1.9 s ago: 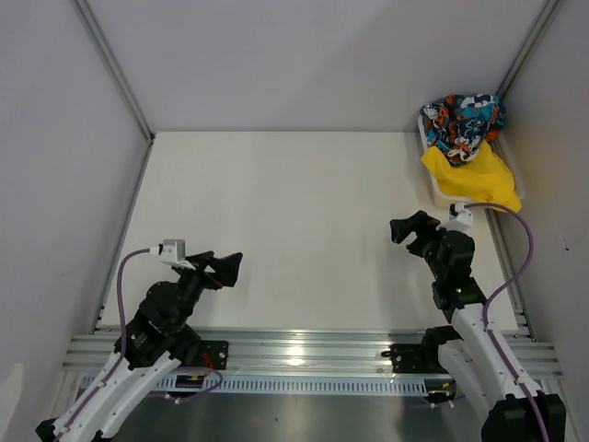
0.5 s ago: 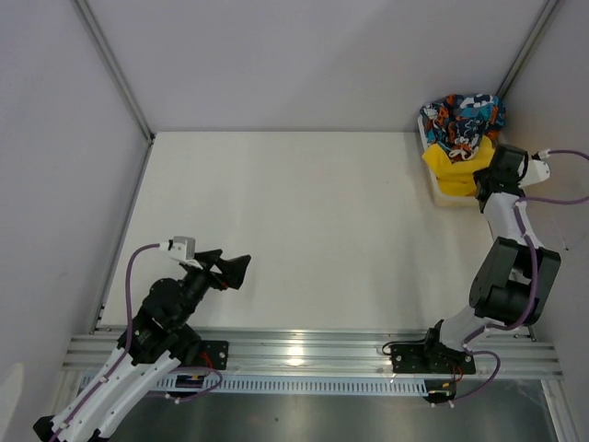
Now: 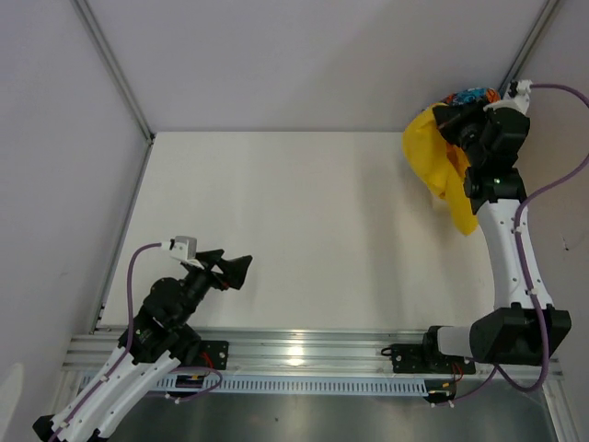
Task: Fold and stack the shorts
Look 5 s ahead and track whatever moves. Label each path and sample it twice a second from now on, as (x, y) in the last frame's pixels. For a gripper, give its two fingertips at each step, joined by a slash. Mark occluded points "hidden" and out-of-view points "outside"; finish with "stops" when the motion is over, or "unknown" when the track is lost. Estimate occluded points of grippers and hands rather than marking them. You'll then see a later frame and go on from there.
yellow shorts: (444, 163) (360, 195) (283, 258) (296, 245) (300, 241) (300, 241) (301, 237) (292, 223) (261, 217) (255, 221) (254, 216)
multicoloured patterned shorts: (465, 120) (463, 133) (465, 144) stops
robot's left gripper: (224, 250)/(250, 255) (224, 250)/(250, 255) (223, 248)/(248, 254) (223, 249)/(249, 255) (242, 259)/(267, 265) (252, 273)/(274, 277) (268, 290)/(268, 290) (251, 171)/(251, 171) (164, 224)/(179, 198) (170, 212)/(194, 194) (166, 219)/(190, 199)
robot's right gripper: (435, 107)/(435, 107) (370, 121)/(370, 121) (303, 151)/(303, 151) (327, 164)/(345, 171) (330, 227)/(349, 229) (332, 242)/(350, 242) (333, 238)/(351, 239) (336, 233)/(354, 235) (326, 238)/(343, 239) (271, 274)/(288, 264) (240, 292)/(254, 273)

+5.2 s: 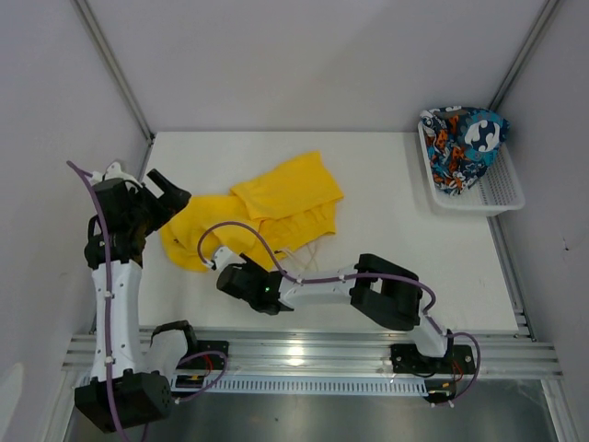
yellow shorts: (254, 215) (269, 208) (289, 228) (304, 233) (302, 233) (300, 233) (302, 229) (301, 190) (291, 179) (288, 198) (288, 215)
robot's left gripper: (163, 214)/(188, 194) (175, 221)/(198, 203) (225, 233)/(250, 227) (258, 265)/(284, 273) (272, 287)/(298, 296) (277, 293)/(296, 299) (282, 294)/(282, 294) (241, 182)/(241, 182) (206, 154)/(206, 154) (143, 140)/(143, 140) (139, 137)/(139, 137)
robot's right gripper: (246, 281)/(255, 270) (299, 254)/(299, 254) (353, 214)/(353, 214) (362, 208)/(362, 208) (359, 210)/(359, 210) (357, 211)/(357, 211) (359, 209)/(359, 209) (374, 165)/(374, 165) (374, 146)/(374, 146) (367, 171)/(367, 171) (378, 177)/(378, 177)

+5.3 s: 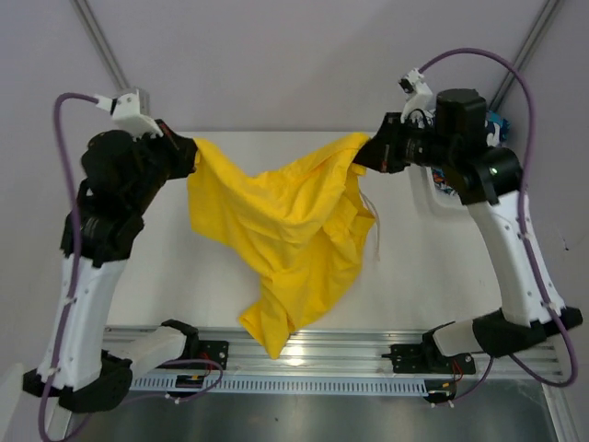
yellow shorts: (289, 226) (300, 189) (296, 191) (296, 191) (296, 191) (296, 191) (296, 191) (290, 188) (289, 197) stops
robot's left gripper: (195, 140)/(195, 140) (208, 142)/(208, 142) (188, 150)/(216, 133) (226, 223)/(254, 214) (250, 247)/(276, 243) (253, 252)/(277, 249) (270, 248)/(270, 248) (235, 200)/(244, 198) (201, 211)/(225, 203) (219, 241)/(240, 230) (230, 238)/(246, 224)
robot's right gripper: (354, 157)/(354, 157) (335, 122)/(350, 128) (351, 135)/(368, 141) (372, 176)/(388, 185) (362, 180)/(375, 189) (365, 181)/(365, 181) (365, 183)/(365, 183) (367, 184)/(367, 184) (370, 185)/(370, 185) stops

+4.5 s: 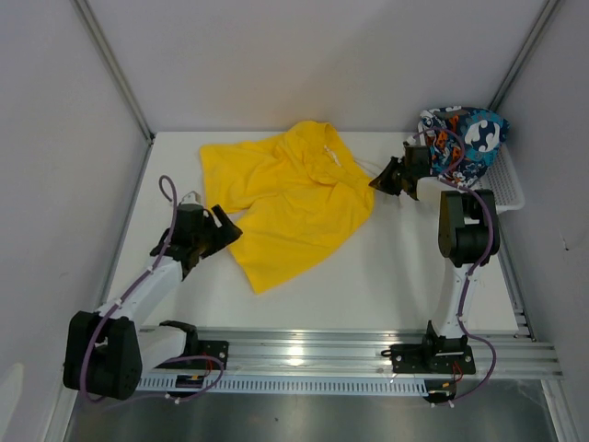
yellow shorts: (289, 198) (289, 198) (289, 198) (289, 198) (289, 198) (287, 196) (285, 193) (283, 191) (278, 192) (271, 191) (266, 191)
robot's left gripper: (220, 243)/(240, 231) (230, 238)/(246, 225) (231, 241)/(244, 228) (225, 242)/(237, 228) (235, 234)/(240, 227) (223, 218)/(229, 211) (228, 211)/(228, 211) (204, 197)/(204, 197) (195, 189)/(195, 189) (186, 188)/(186, 188) (179, 191)/(179, 191)
robot's right gripper: (372, 185)/(372, 185) (373, 185)/(373, 185) (374, 184)/(374, 184) (374, 184)/(374, 184) (374, 184)/(374, 184) (373, 184)/(373, 184) (375, 184)/(375, 184) (374, 183)/(374, 183) (376, 204)/(376, 204) (356, 169)/(377, 185) (375, 198)/(386, 207)

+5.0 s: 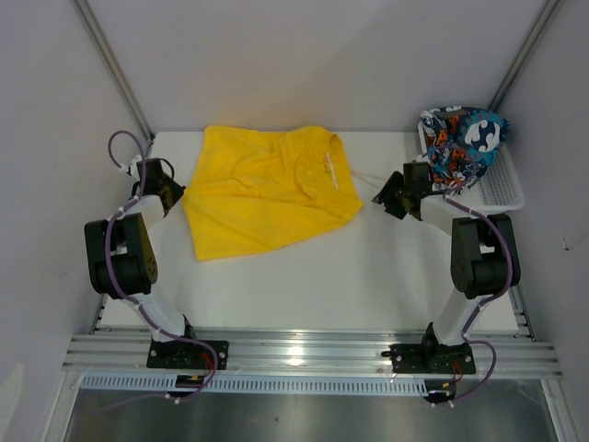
yellow shorts: (266, 191) (266, 191) (265, 191) (262, 196) (260, 199) (262, 196) (270, 192) (282, 193) (296, 197) (290, 194) (290, 194)
robot's left gripper: (179, 191)/(179, 191) (180, 192)/(180, 192) (180, 194)/(180, 194) (181, 194)/(181, 194) (181, 193)/(181, 193) (181, 193)/(181, 193) (181, 192)/(181, 192) (184, 184)/(184, 184) (185, 189)/(186, 187) (204, 227)/(211, 221) (225, 265)/(232, 260)
robot's right gripper: (373, 200)/(385, 208) (354, 189)/(369, 194) (346, 201)/(357, 203) (344, 217)/(348, 217) (344, 224)/(344, 224) (352, 207)/(352, 207) (369, 211)/(369, 211) (383, 210)/(383, 210) (392, 212)/(392, 212) (377, 199)/(390, 211) (382, 209)/(396, 223)

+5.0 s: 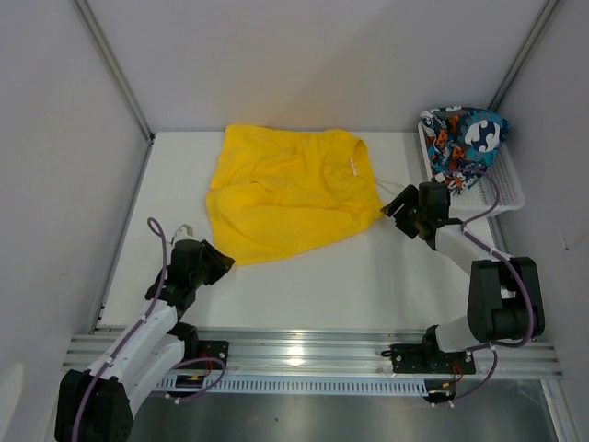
yellow shorts: (290, 194) (290, 194) (290, 194) (290, 194) (289, 194) (289, 193) (289, 185) (277, 181) (262, 173) (262, 175) (268, 126)
robot's left gripper: (226, 265)/(232, 260) (227, 273)/(234, 267) (227, 272)/(238, 260) (228, 269)/(235, 257) (227, 259)/(227, 259) (224, 257)/(224, 257) (204, 214)/(204, 214) (177, 142)/(177, 142) (134, 106)/(134, 106) (156, 123)/(156, 123) (152, 58)/(152, 58)
robot's right gripper: (382, 209)/(396, 223) (372, 213)/(383, 226) (369, 209)/(377, 219) (373, 209)/(379, 220) (375, 207)/(380, 217) (377, 214)/(377, 214) (391, 219)/(391, 219) (395, 159)/(395, 159) (389, 137)/(389, 137) (382, 147)/(382, 147) (374, 81)/(374, 81)

